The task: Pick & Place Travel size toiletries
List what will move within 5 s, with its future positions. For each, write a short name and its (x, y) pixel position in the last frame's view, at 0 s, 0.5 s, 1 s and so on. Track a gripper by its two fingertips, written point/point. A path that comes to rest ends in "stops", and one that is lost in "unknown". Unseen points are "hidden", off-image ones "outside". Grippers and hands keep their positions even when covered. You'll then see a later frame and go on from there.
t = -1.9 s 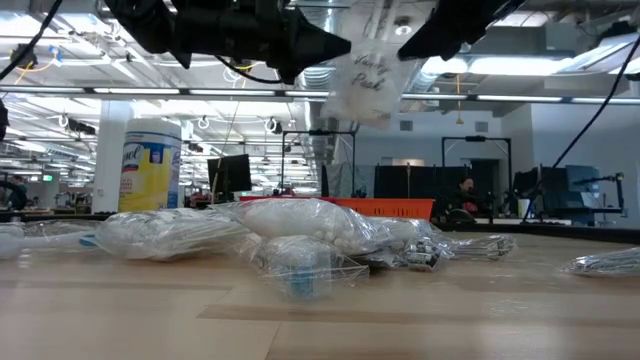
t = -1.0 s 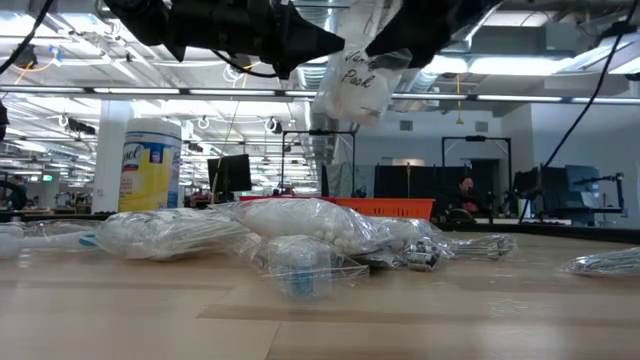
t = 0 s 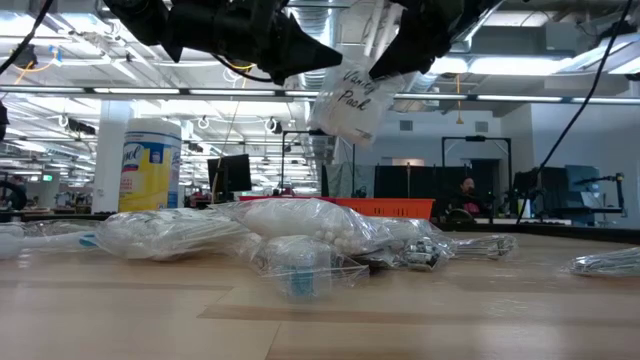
clear bag labeled Vanity Pack: (355, 95) (364, 110) (385, 150) (398, 177) (402, 192) (401, 192) (397, 195) stops
robot's left gripper: (340, 58)/(340, 58) (336, 68)/(337, 67) (330, 75)/(335, 71) stops
robot's right gripper: (371, 76)/(371, 78) (380, 96)/(380, 96) (403, 135)/(403, 135) (407, 167)/(407, 167) (405, 169)/(405, 169) (409, 170)/(409, 170) (408, 171)/(409, 169) (410, 176)/(411, 174) (407, 168)/(407, 168) (415, 174)/(415, 174) (410, 173)/(410, 172)

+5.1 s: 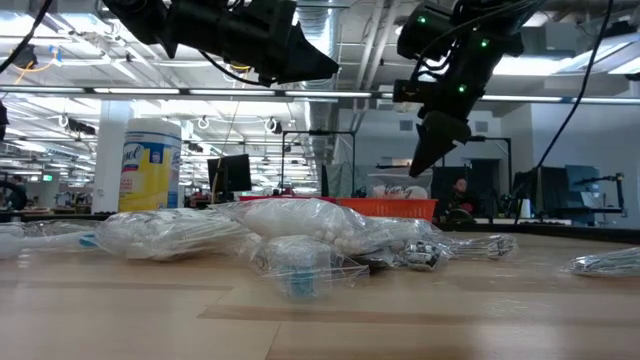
plastic-wrapped toothbrush: (56, 239) (56, 239) (56, 239) (56, 239) (56, 239) (56, 239) (56, 239) (54, 237) (55, 235) (58, 234) (66, 227)
robot's left gripper: (331, 72)/(336, 68) (331, 72)/(336, 68) (332, 72)/(337, 67) (319, 36)/(317, 23) (239, 74)/(233, 54) (150, 143)/(146, 123) (127, 209)/(126, 202) (133, 246)/(131, 245) (147, 225)/(146, 226) (147, 225)/(146, 227) (136, 250)/(133, 257)
robot's right gripper: (410, 173)/(410, 172) (406, 171)/(407, 165) (396, 146)/(397, 139) (382, 105)/(379, 101) (368, 57)/(363, 59) outside/(376, 9) outside outside/(404, 2) outside/(402, 13) (426, 4)/(406, 21) (435, 29)/(414, 43)

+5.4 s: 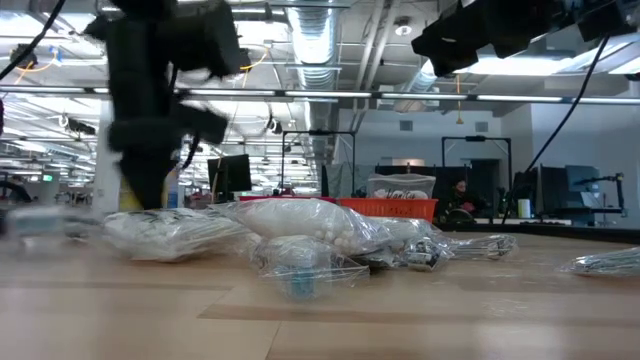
plastic-wrapped toothbrush: (72, 222) (232, 141) (284, 168) (287, 185) (290, 198) stops
robot's left gripper: (164, 219)/(164, 219) (281, 108)/(282, 109) (307, 155)/(308, 156) (318, 184)/(319, 184) (306, 194)/(307, 194) (305, 166)/(312, 170) (310, 133)/(314, 132) (303, 184)/(303, 184) (306, 208)/(306, 208) (325, 158)/(325, 158) (267, 125)/(267, 125)
robot's right gripper: (437, 35)/(416, 48) (421, 59)/(405, 69) (425, 77)/(409, 86) (424, 79)/(409, 87) (421, 80)/(406, 88) (421, 80)/(406, 88) (421, 80)/(407, 88) (420, 77)/(405, 86) (420, 77)/(405, 86) stops

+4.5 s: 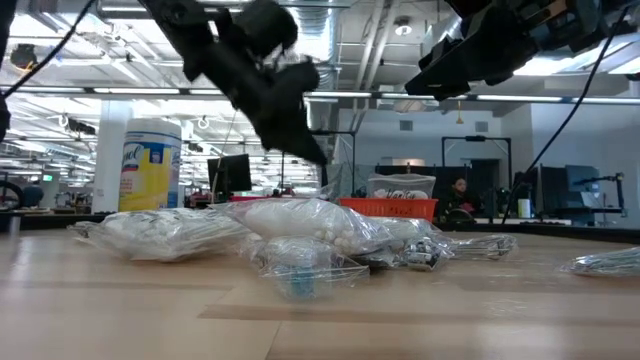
small clear toiletry packet: (94, 232) (94, 232) (94, 232) (94, 232) (90, 232) (91, 232) (157, 180) (242, 111) hidden hidden hidden
robot's left gripper: (325, 158)/(325, 158) (267, 125)/(267, 125) (160, 160)/(161, 160) (85, 201)/(100, 208) (77, 228)/(99, 235) (90, 239)/(94, 240) (170, 200)/(173, 198) (252, 109)/(253, 105) outside outside outside
robot's right gripper: (423, 82)/(408, 90) (423, 81)/(408, 90) (422, 80)/(408, 89) (422, 80)/(408, 89) (421, 78)/(407, 87) (421, 78)/(407, 87) (423, 69)/(408, 80) (381, 107)/(372, 114) outside outside outside

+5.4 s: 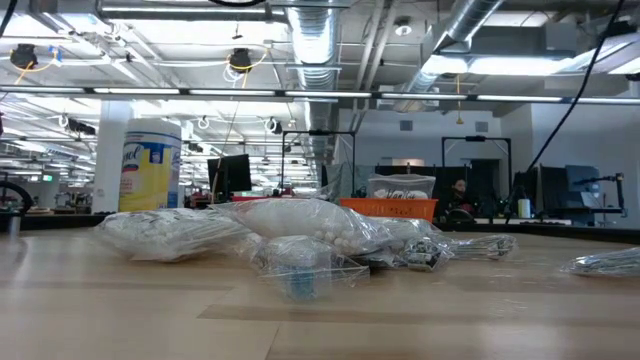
small clear toiletry packet: hidden hidden hidden hidden hidden hidden hidden hidden (367, 16) (370, 23) (372, 30)
robot's right gripper: outside outside outside outside outside outside outside outside (361, 5)/(361, 11) (362, 11)/(362, 16) (365, 19)/(366, 24)

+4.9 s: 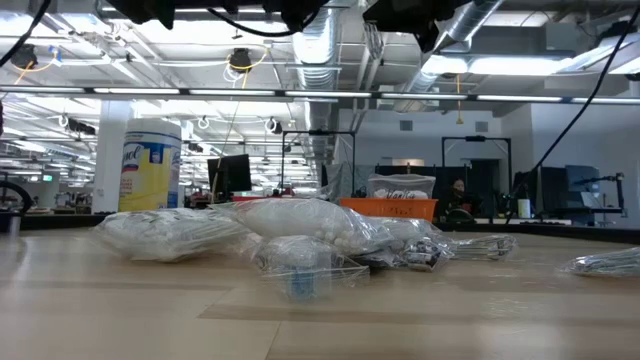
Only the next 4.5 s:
small clear toiletry packet: (372, 29) (402, 57) (446, 98) (559, 100) hidden hidden hidden hidden hidden hidden
robot's right gripper: (365, 19)/(365, 24) (375, 40)/(375, 44) (431, 90)/(432, 94) (541, 111)/(542, 115) outside outside outside outside outside outside

